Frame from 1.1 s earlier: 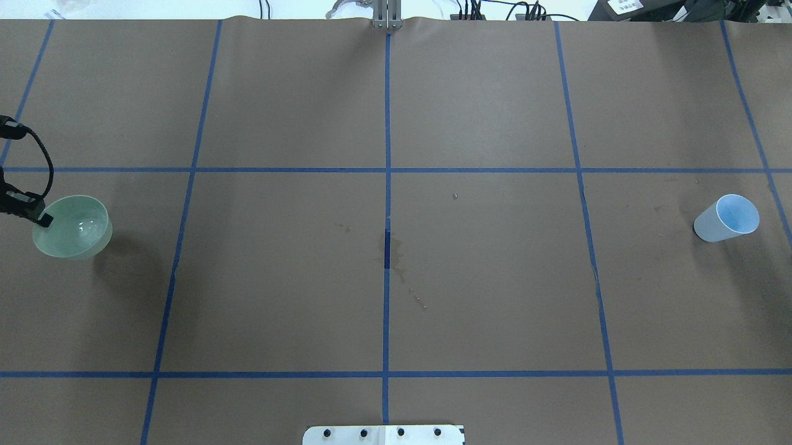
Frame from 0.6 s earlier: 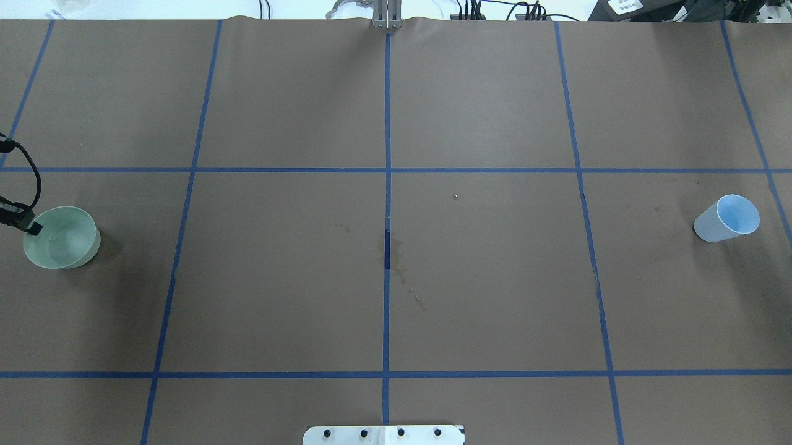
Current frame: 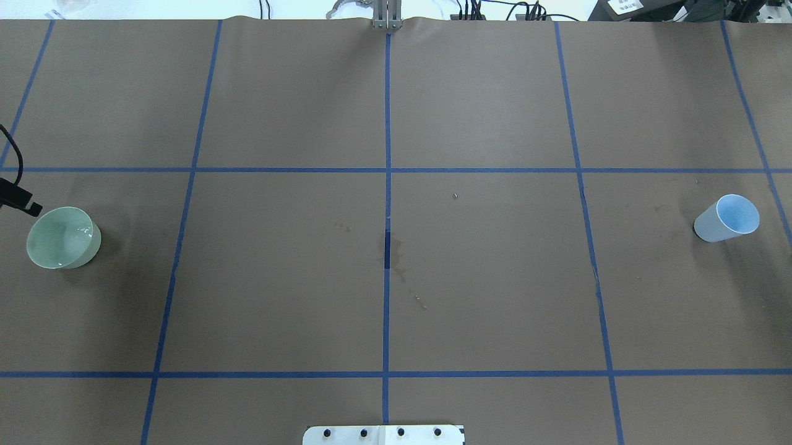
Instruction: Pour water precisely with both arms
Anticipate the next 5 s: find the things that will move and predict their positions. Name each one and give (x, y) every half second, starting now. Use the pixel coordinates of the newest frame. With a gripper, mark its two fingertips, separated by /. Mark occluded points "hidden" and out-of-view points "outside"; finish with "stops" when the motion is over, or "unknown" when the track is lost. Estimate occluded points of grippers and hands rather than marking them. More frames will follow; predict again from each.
robot's left gripper: (4, 206)/(37, 211) outside outside outside outside outside outside outside outside outside outside

